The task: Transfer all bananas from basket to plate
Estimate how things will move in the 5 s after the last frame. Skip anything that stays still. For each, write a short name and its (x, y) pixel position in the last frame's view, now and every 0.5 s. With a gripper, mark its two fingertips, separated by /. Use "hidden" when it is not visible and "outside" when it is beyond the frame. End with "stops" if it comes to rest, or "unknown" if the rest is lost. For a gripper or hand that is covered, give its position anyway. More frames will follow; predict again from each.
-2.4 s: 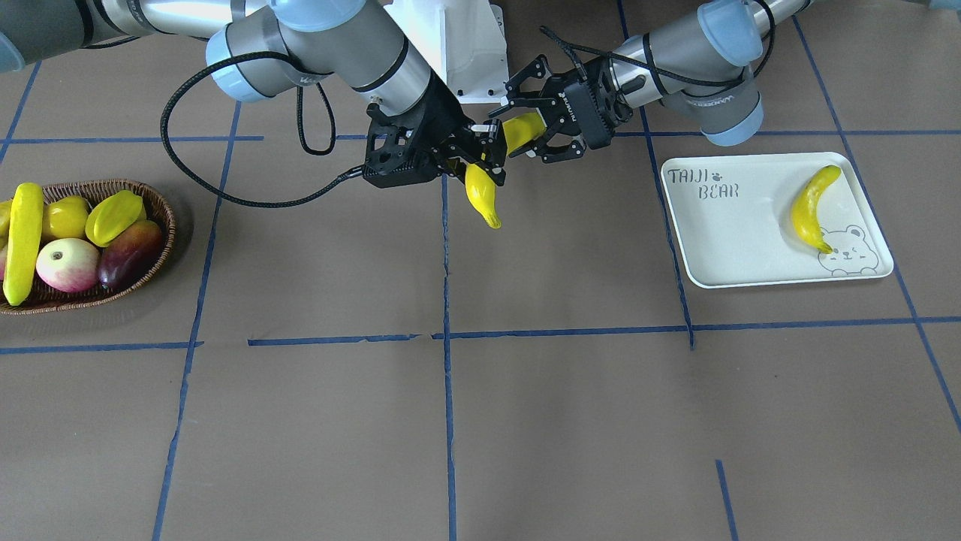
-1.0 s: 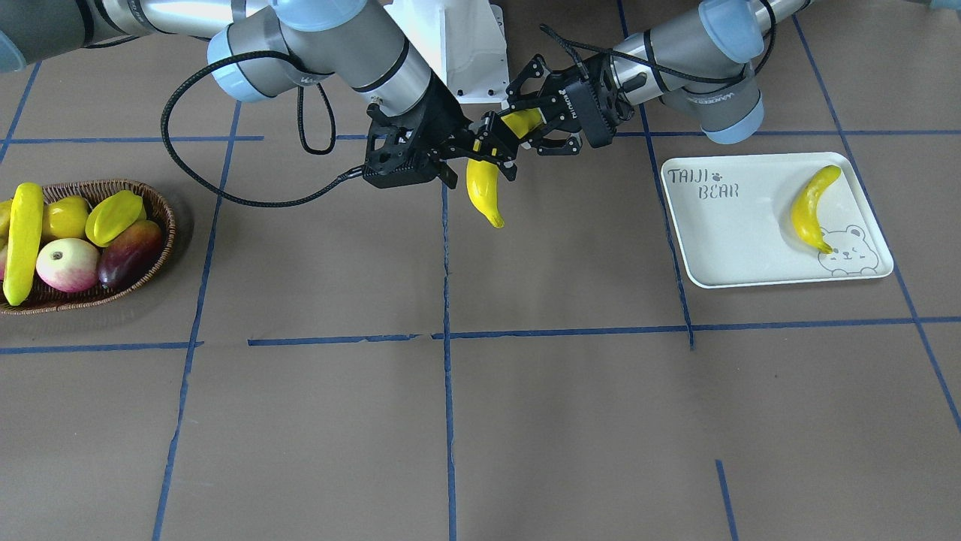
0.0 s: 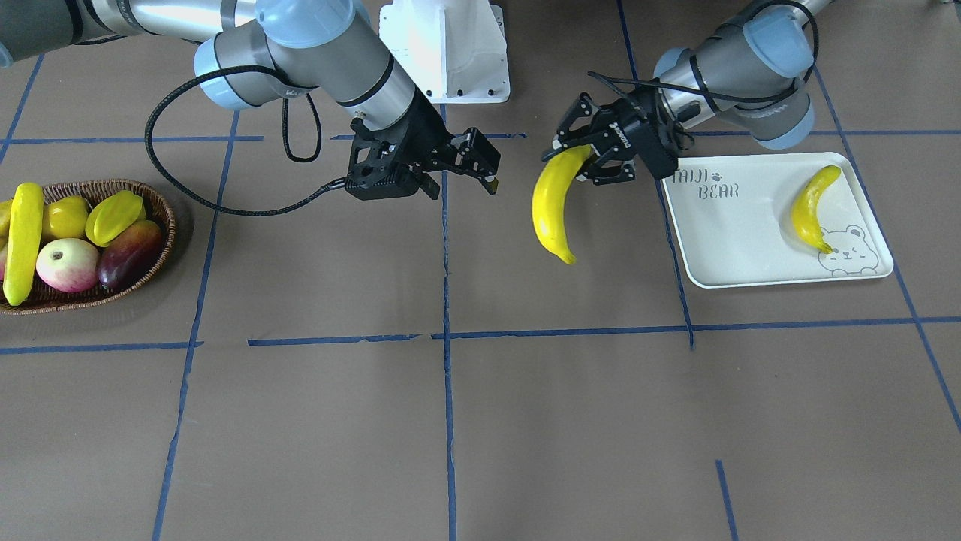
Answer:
yellow banana: (551, 201) (668, 233) (722, 232) (767, 225) (789, 216) (794, 204) (790, 201) stops
robot's left gripper: (579, 186)/(564, 168) (666, 213)/(650, 198) (722, 216)/(704, 202) (769, 209)/(750, 198) (797, 192)/(778, 181) (804, 186)/(786, 173) (798, 183)/(781, 171) (791, 179)/(775, 166) (793, 182)/(777, 169) (795, 183)/(779, 170) (801, 185)/(778, 167)
robot's right gripper: (488, 196)/(435, 200) (451, 219)/(399, 223) (432, 231)/(379, 233) (409, 240)/(353, 240) (377, 242)/(317, 242) stops

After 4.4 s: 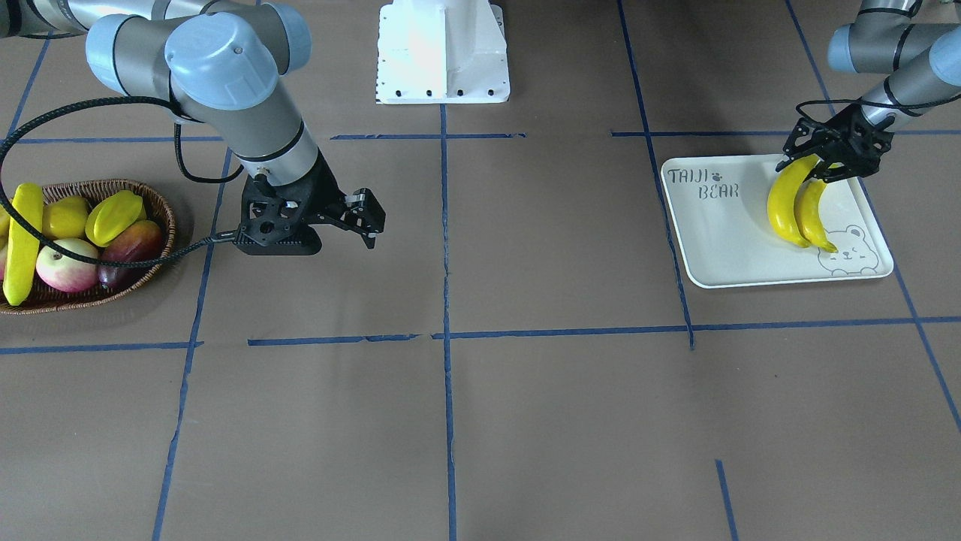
robot's left gripper: (795, 183)/(779, 170) (798, 184)/(778, 169) (806, 186)/(777, 164) (826, 184)/(793, 160) (852, 185)/(809, 163) (850, 187)/(803, 168) (853, 193)/(804, 175) stops
robot's right gripper: (371, 245)/(310, 245) (371, 245)/(311, 246) (372, 244)/(311, 245) (367, 245)/(306, 247) (293, 266)/(228, 274) (182, 262)/(110, 280) (111, 252)/(36, 272) (80, 248)/(5, 264) (58, 243)/outside (35, 241)/outside (13, 240)/outside

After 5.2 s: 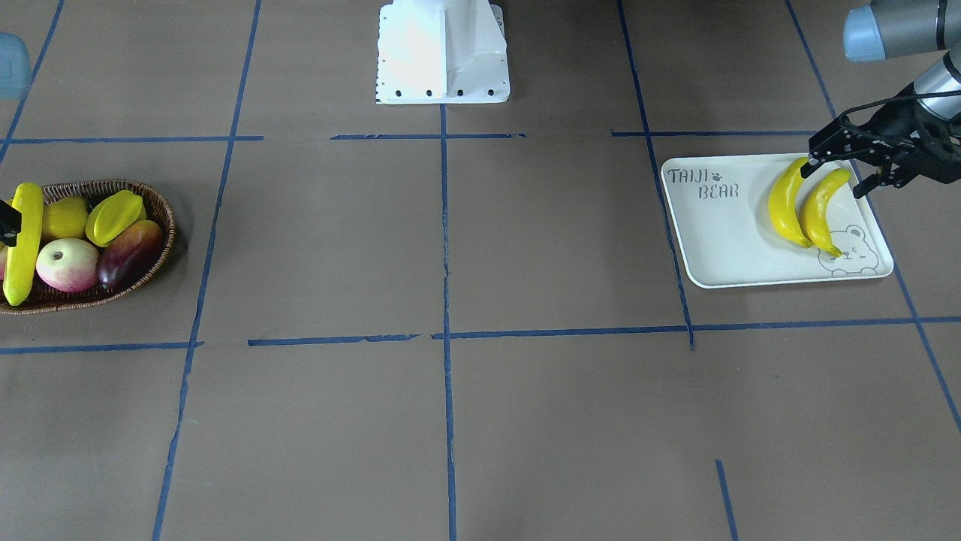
robot's right gripper: (10, 240)/outside (3, 238)/outside outside outside outside outside outside outside outside outside outside

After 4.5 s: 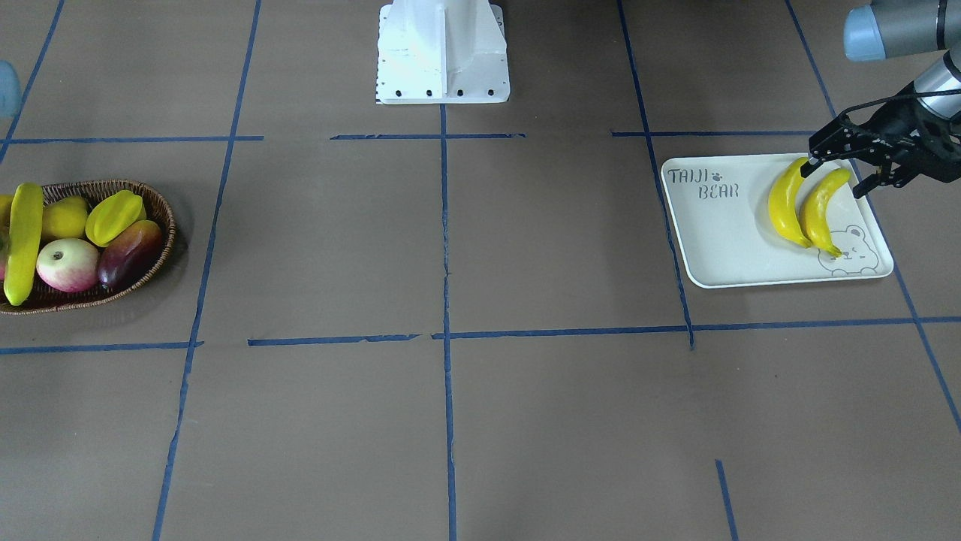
large yellow banana: (3, 210) hidden hidden (78, 210) (126, 214) (209, 218) (310, 217) (358, 208) (398, 198) (437, 189) (454, 175)
robot's left gripper: (853, 194)/(804, 175) (853, 194)/(804, 175) (852, 194)/(803, 175) (845, 195)/(797, 175) (802, 197)/(758, 173) (742, 198)/(701, 168) (704, 200)/(662, 165) (634, 182)/(599, 137) (597, 175)/(565, 125) (539, 156)/(509, 101) (520, 146)/(492, 90)
robot's right gripper: outside outside outside (47, 245)/(17, 244) (145, 248)/(118, 246) (228, 252)/(206, 250) (317, 250)/(297, 248) (377, 235)/(357, 235) (424, 227)/(403, 228) (451, 219)/(429, 220) (470, 203)/(448, 204)

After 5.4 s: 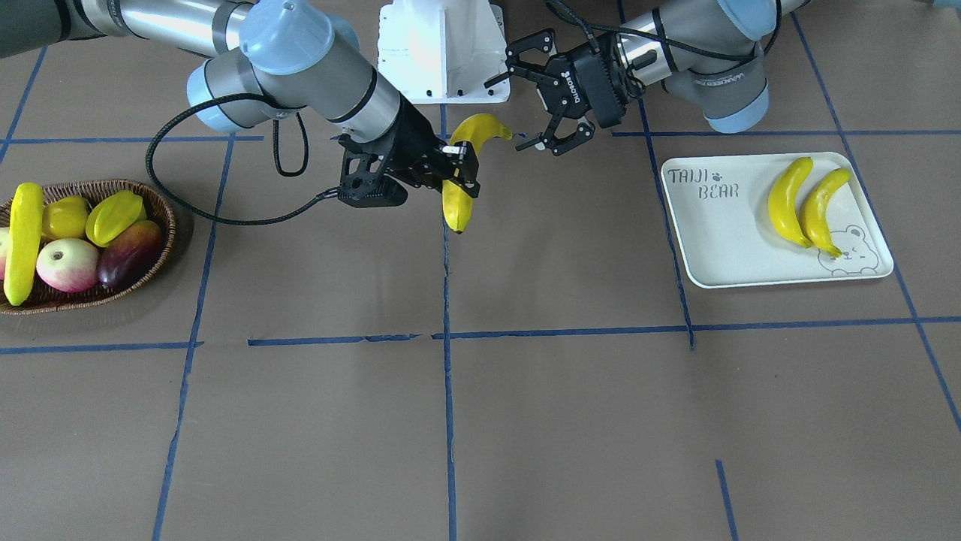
large yellow banana: (466, 164) (478, 155) (484, 151) (486, 149) (487, 148) stops
robot's left gripper: (516, 144)/(488, 87) (514, 142)/(487, 86) (507, 137)/(481, 82) (500, 134)/(479, 90) stops
robot's right gripper: (482, 190)/(461, 192) (493, 183)/(471, 185) (497, 180)/(475, 182) (501, 178)/(479, 180) (502, 174)/(481, 177) (503, 173)/(481, 176) (504, 172)/(482, 175) (504, 172)/(482, 175) (505, 171)/(484, 174) (506, 170)/(485, 174) (517, 163)/(471, 173)

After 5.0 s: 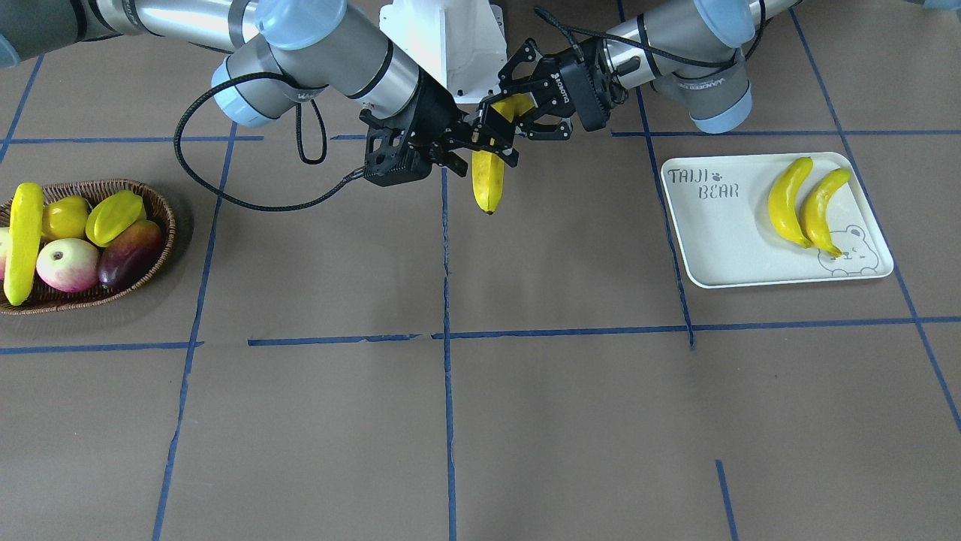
large yellow banana: (493, 147) (508, 158) (541, 175) (606, 203) (637, 213) (684, 205) (732, 198) (765, 192) (773, 189) (764, 189) (758, 193)
robot's left gripper: (496, 128)/(484, 105) (501, 133)/(489, 111) (535, 154)/(521, 135) (602, 185)/(588, 169) (649, 204)/(633, 190) (685, 204)/(669, 189) (728, 188)/(713, 173) (772, 174)/(757, 159) (773, 174)/(757, 161) (757, 170)/(741, 159) (756, 171)/(740, 162)
robot's right gripper: (516, 164)/(473, 173) (515, 163)/(465, 176) (483, 194)/(432, 203) (448, 224)/(395, 228) (417, 243)/(361, 246) (400, 253)/(343, 255) stops

